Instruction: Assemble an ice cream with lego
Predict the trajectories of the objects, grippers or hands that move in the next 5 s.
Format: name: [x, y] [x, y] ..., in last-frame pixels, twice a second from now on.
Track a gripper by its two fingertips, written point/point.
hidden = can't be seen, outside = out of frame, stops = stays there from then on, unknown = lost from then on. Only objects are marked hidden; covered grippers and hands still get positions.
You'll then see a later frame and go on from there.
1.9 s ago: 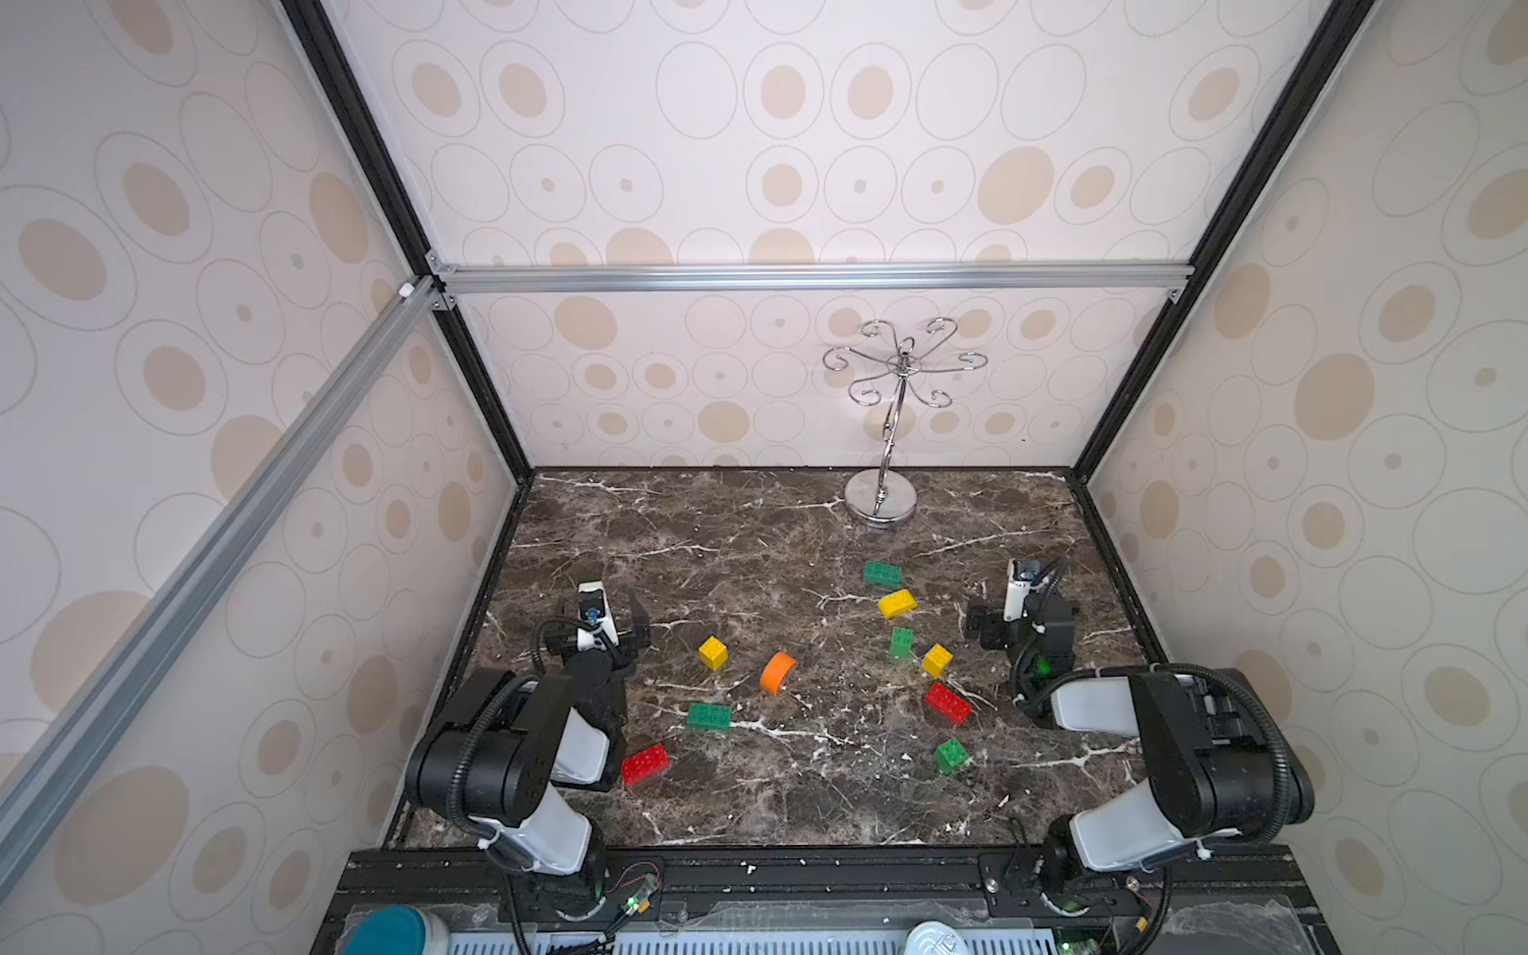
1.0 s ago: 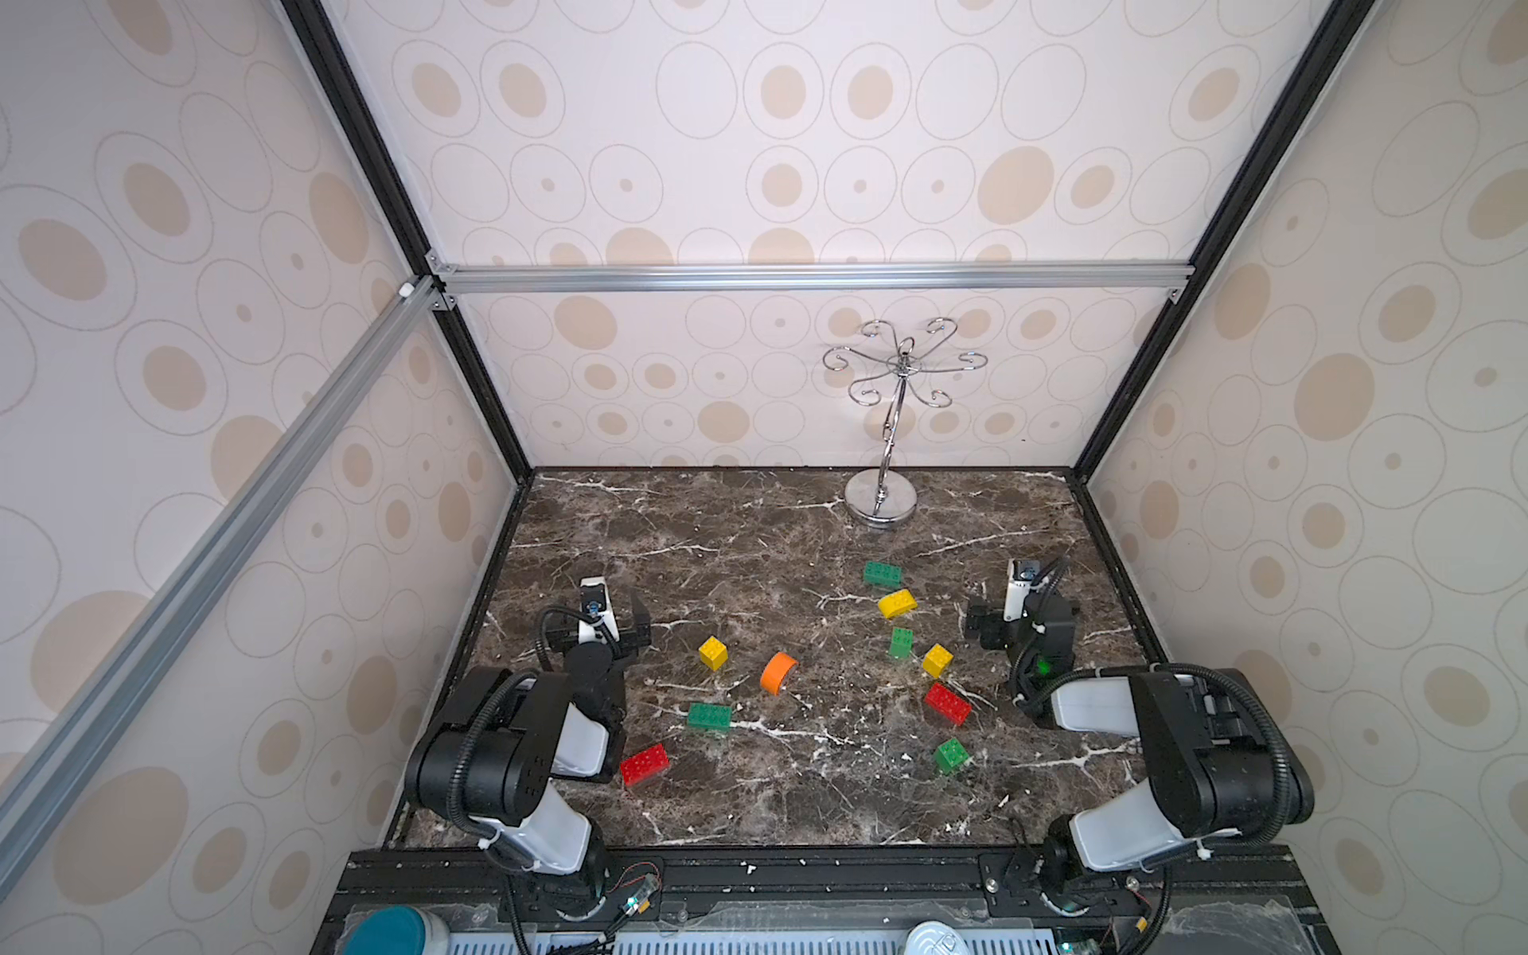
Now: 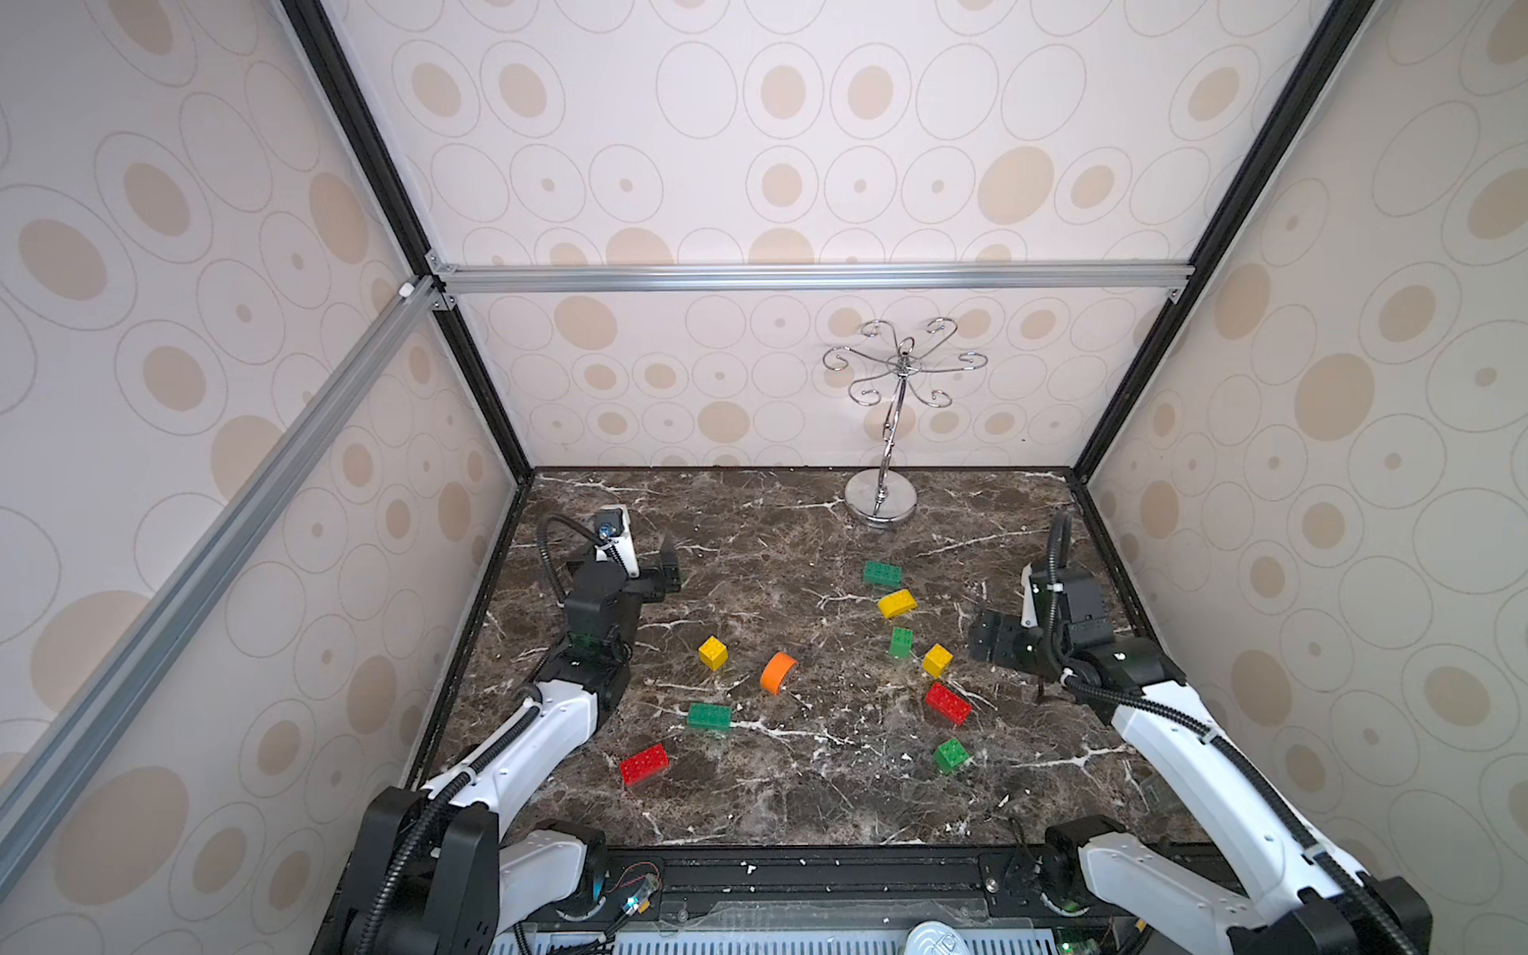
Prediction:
small green lego brick: [950, 754] [950, 754] [950, 754] [948, 757] [893, 714] [879, 714] stops
robot's left gripper: [604, 538]/[670, 536] [670, 578]/[730, 584] [671, 582]/[731, 587] [670, 583]/[730, 588] [666, 588]/[726, 592] stops
robot's right gripper: [975, 628]/[1033, 643] [941, 730]/[988, 759] [939, 736]/[971, 768] [940, 742]/[955, 756] [881, 702]/[899, 706] [865, 701]/[884, 704] [852, 697]/[897, 704] [898, 654]/[946, 674] [931, 647]/[964, 670] stops

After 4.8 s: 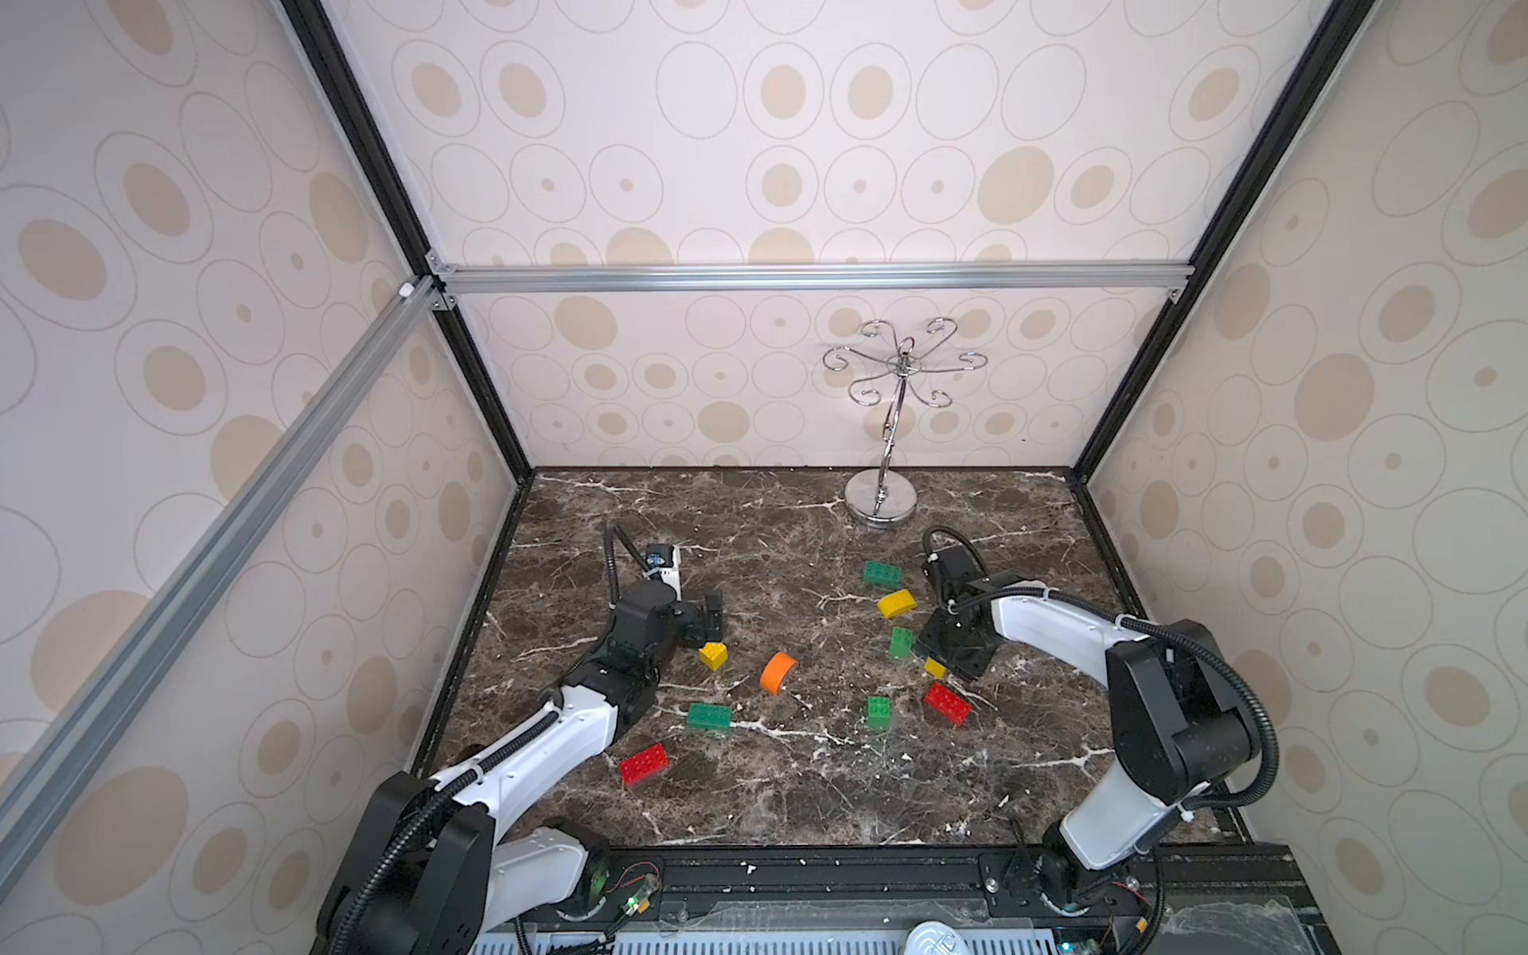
small yellow lego brick: [936, 664] [939, 662] [919, 678] [890, 700] [885, 701] [881, 700] [881, 700] [881, 701] [877, 698] [869, 692] [864, 688]
robot's left gripper: [659, 591]/[720, 593] [659, 591]/[720, 593] [670, 613]/[728, 612] [680, 638]/[734, 638] [678, 652]/[735, 652] stops
robot's right gripper: [931, 653]/[955, 670] [938, 658]/[953, 668] [896, 669]/[915, 673] [876, 697]/[894, 699] [872, 698]/[890, 697] [868, 697]/[886, 696] [868, 699]/[887, 699] [869, 700]/[887, 701] [864, 696]/[882, 697] [853, 684]/[872, 685] [851, 687]/[875, 689]

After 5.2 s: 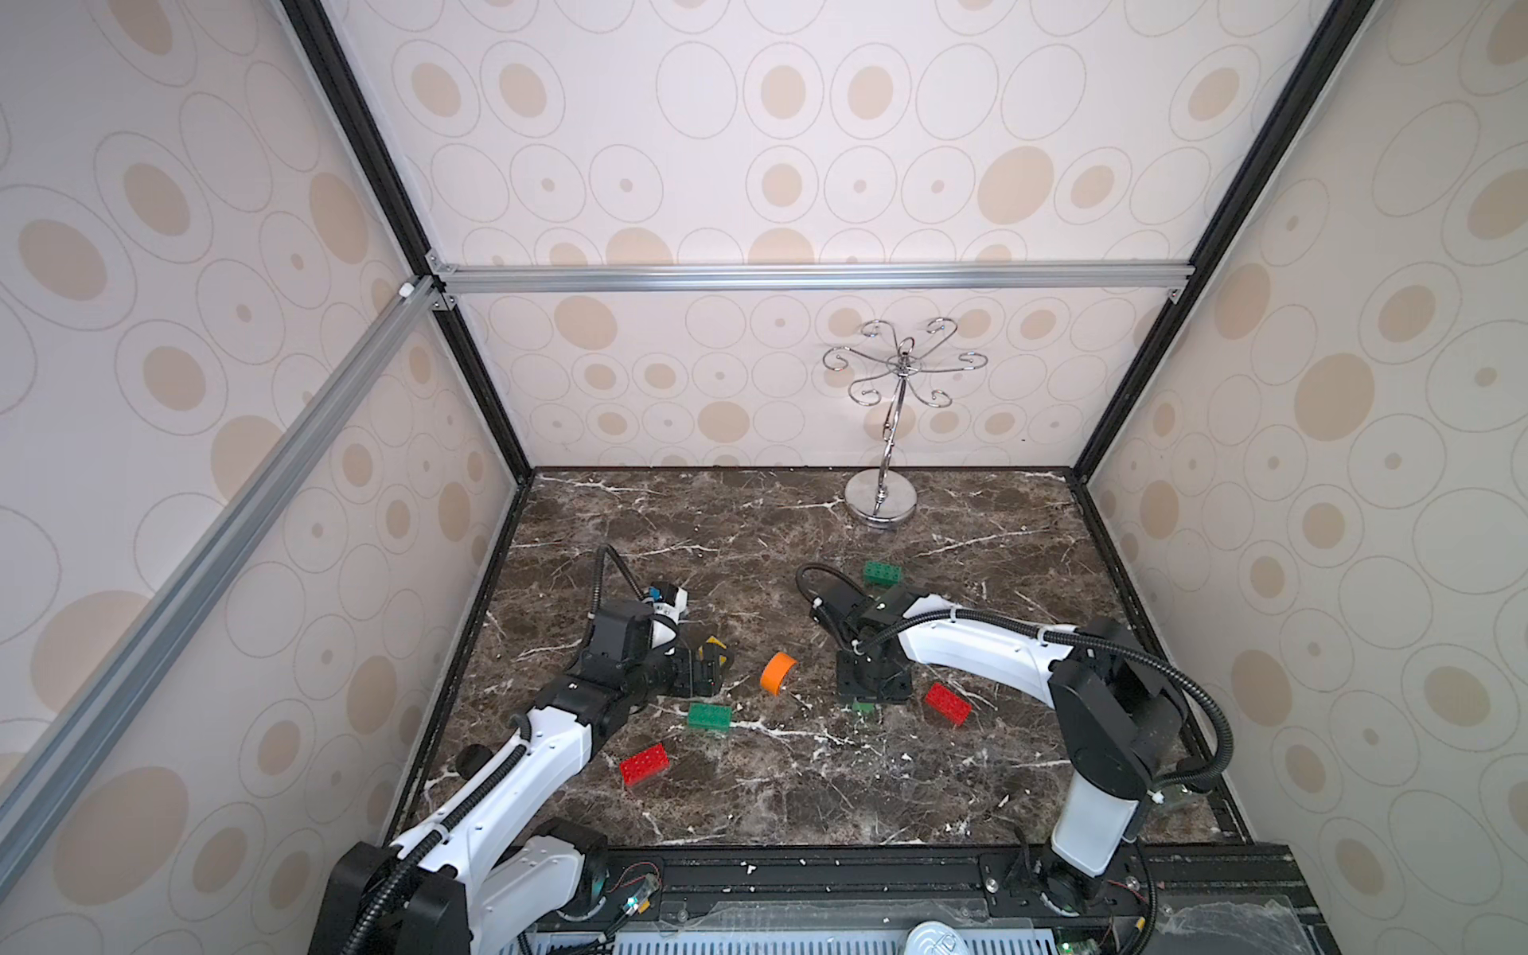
long red lego brick: [948, 704] [948, 704] [948, 704] [948, 704] [948, 704] [948, 704] [946, 702] [900, 659] [882, 667] stops
robot's right gripper: [848, 694]/[881, 695] [845, 674]/[895, 678] [914, 670]/[968, 687] [929, 691]/[982, 717] [926, 684]/[978, 716] [930, 689]/[969, 715] [926, 689]/[962, 708] [876, 650]/[915, 657] [859, 662]/[897, 663] [851, 666]/[890, 666] [848, 669]/[887, 670]

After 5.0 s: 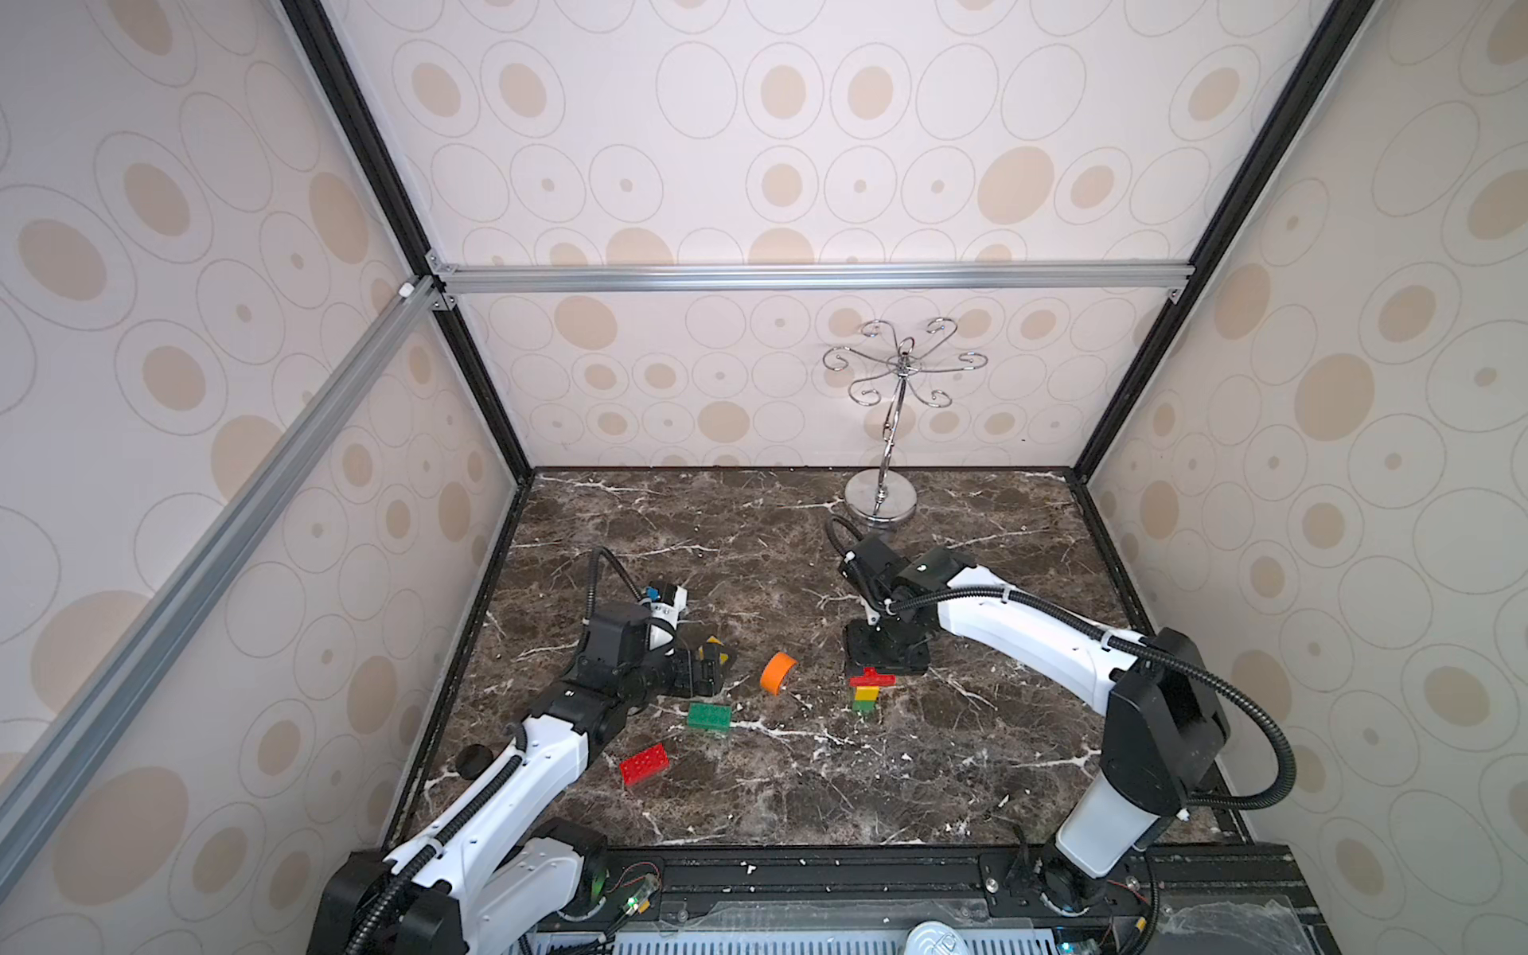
robot's right gripper: [848, 669]/[887, 670] [847, 670]/[886, 670] [845, 671]/[884, 672] [842, 672]/[881, 673] [842, 672]/[881, 673] [840, 683]/[886, 683] [836, 657]/[895, 657] [857, 588]/[916, 590] [864, 566]/[917, 572] [858, 560]/[906, 568] [861, 562]/[899, 569]

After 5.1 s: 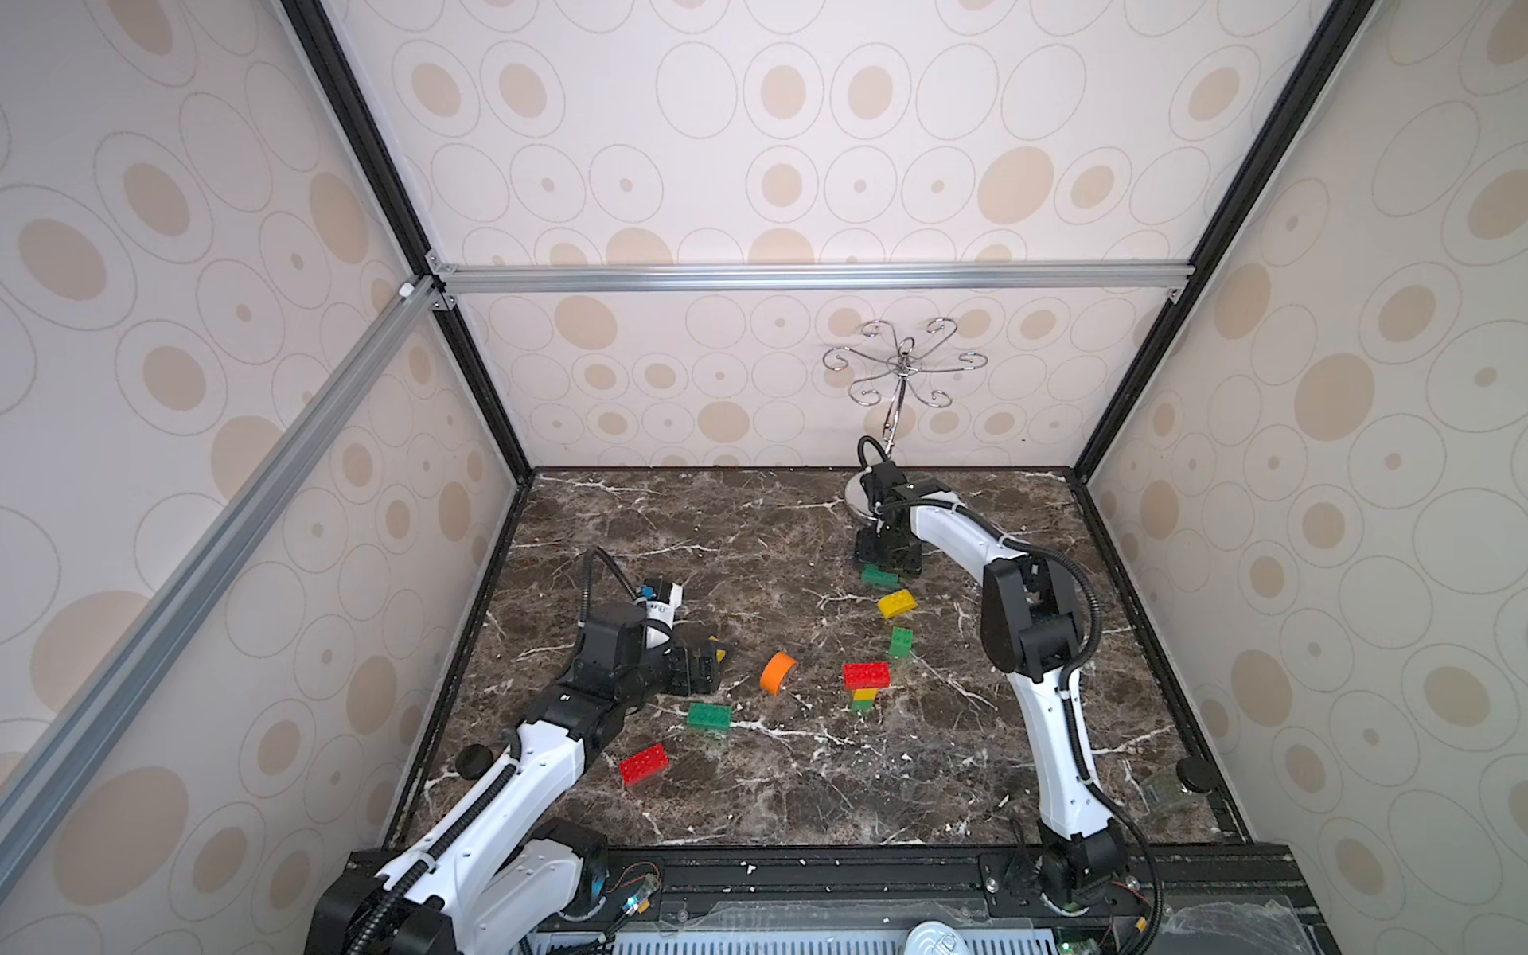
long dark green lego brick: [879, 573] [881, 572] [892, 583] [886, 647] [883, 663] [876, 666] stops
robot's right gripper: [862, 563]/[898, 569] [865, 564]/[897, 570] [869, 570]/[906, 574] [858, 641]/[898, 641] [852, 658]/[893, 658] [848, 660]/[888, 659] stops

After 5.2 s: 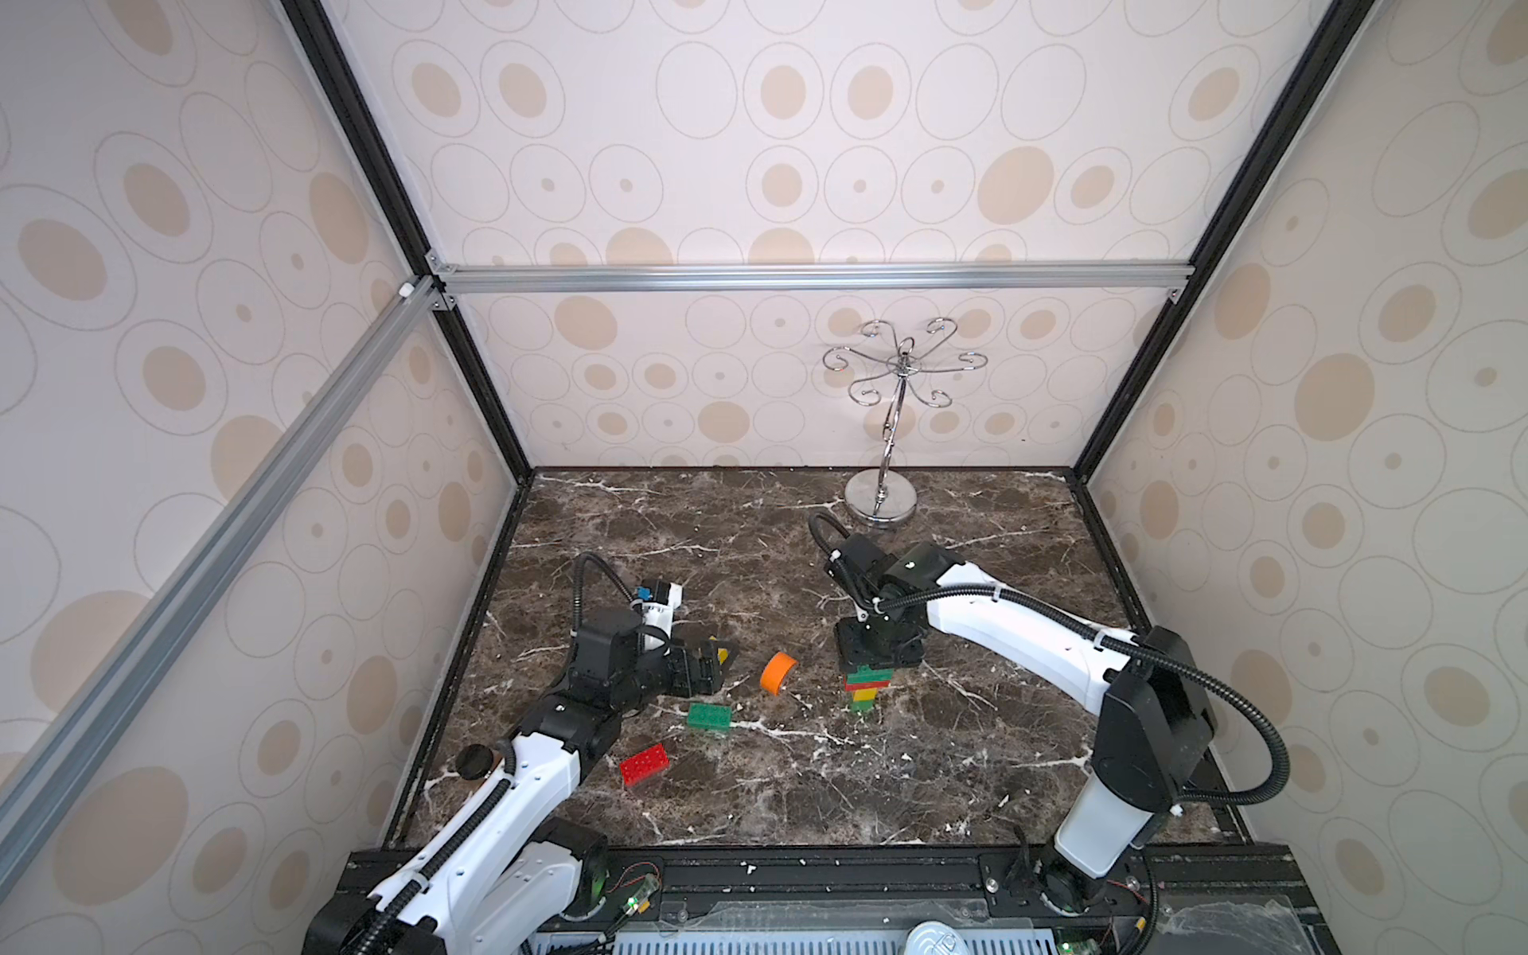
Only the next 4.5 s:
robot's right gripper: [842, 666]/[882, 663] [844, 671]/[882, 665] [844, 674]/[882, 668] [843, 672]/[882, 669] [843, 670]/[882, 669] [840, 678]/[884, 676] [836, 700]/[891, 696] [841, 677]/[901, 673] [862, 615]/[922, 613] [876, 585]/[927, 576]

